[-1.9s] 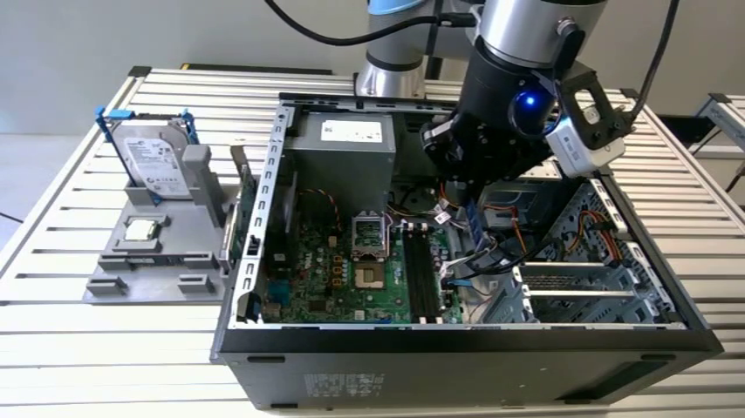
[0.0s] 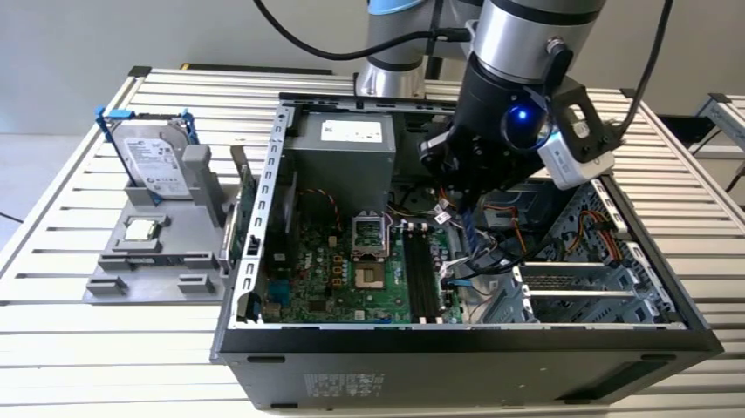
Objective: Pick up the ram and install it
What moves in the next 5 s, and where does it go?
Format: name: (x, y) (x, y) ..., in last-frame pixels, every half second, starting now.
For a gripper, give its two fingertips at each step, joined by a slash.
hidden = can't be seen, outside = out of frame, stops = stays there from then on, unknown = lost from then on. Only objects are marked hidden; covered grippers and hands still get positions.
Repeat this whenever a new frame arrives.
blue RAM stick: (468, 225) (466, 227) (464, 228) (463, 230) (461, 231) (461, 231) (460, 231) (458, 233) (457, 235) (455, 238) (454, 241)
gripper: (464, 209)/(464, 209) (463, 210)/(463, 210) (462, 212)/(462, 212) (460, 215)/(460, 215) (458, 217)/(458, 217) (457, 219)/(457, 219) (457, 219)/(457, 219) (456, 220)/(456, 220) (455, 222)/(455, 222) (453, 225)/(453, 225) (452, 229)/(452, 229)

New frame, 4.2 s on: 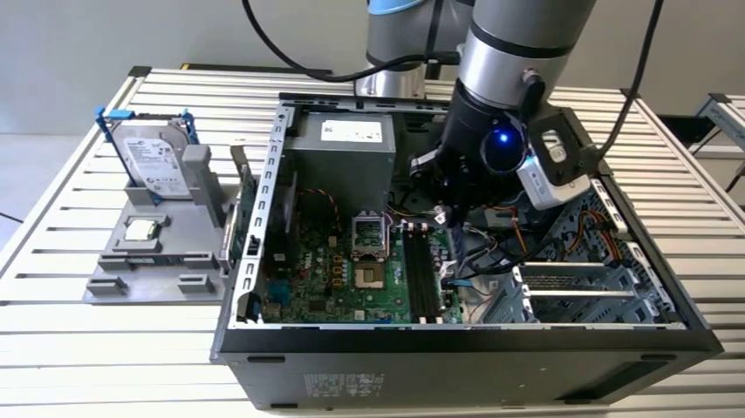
blue RAM stick: (456, 236) (455, 239) (453, 242) (452, 245) (449, 248) (448, 252) (447, 256) (445, 259) (444, 262) stops
gripper: (454, 223)/(454, 223) (453, 226)/(453, 226) (451, 231)/(451, 231) (450, 234)/(450, 234) (449, 238)/(449, 238) (447, 241)/(447, 241) (446, 244)/(446, 244) (445, 247)/(445, 247) (444, 249)/(444, 249) stops

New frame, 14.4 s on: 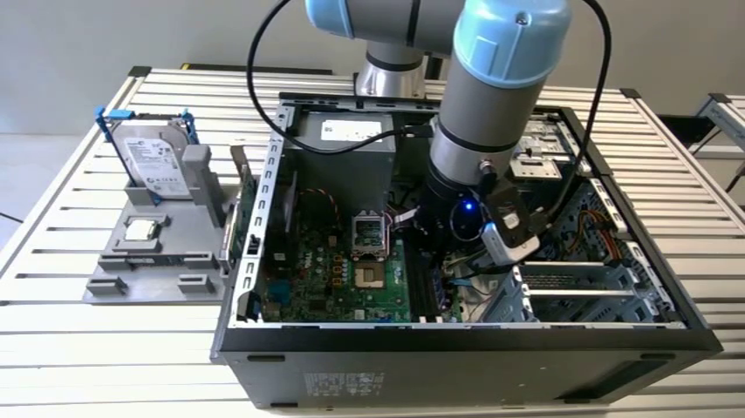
gripper: (434, 264)/(434, 264) (434, 264)/(434, 264) (434, 264)/(434, 264) (433, 265)/(433, 265) (433, 266)/(433, 266) (433, 266)/(433, 266) (433, 266)/(433, 266) (462, 261)/(407, 261) (466, 261)/(403, 261) (467, 259)/(403, 259) (471, 252)/(405, 252)

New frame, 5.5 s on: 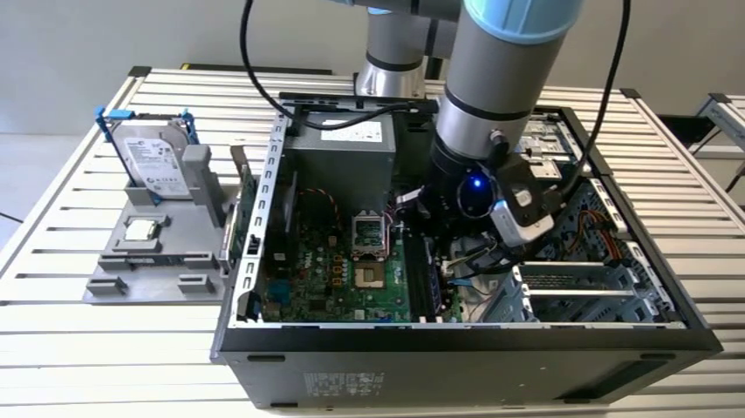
gripper: (474, 244)/(407, 244) (444, 248)/(435, 248) (439, 249)/(439, 249) stops

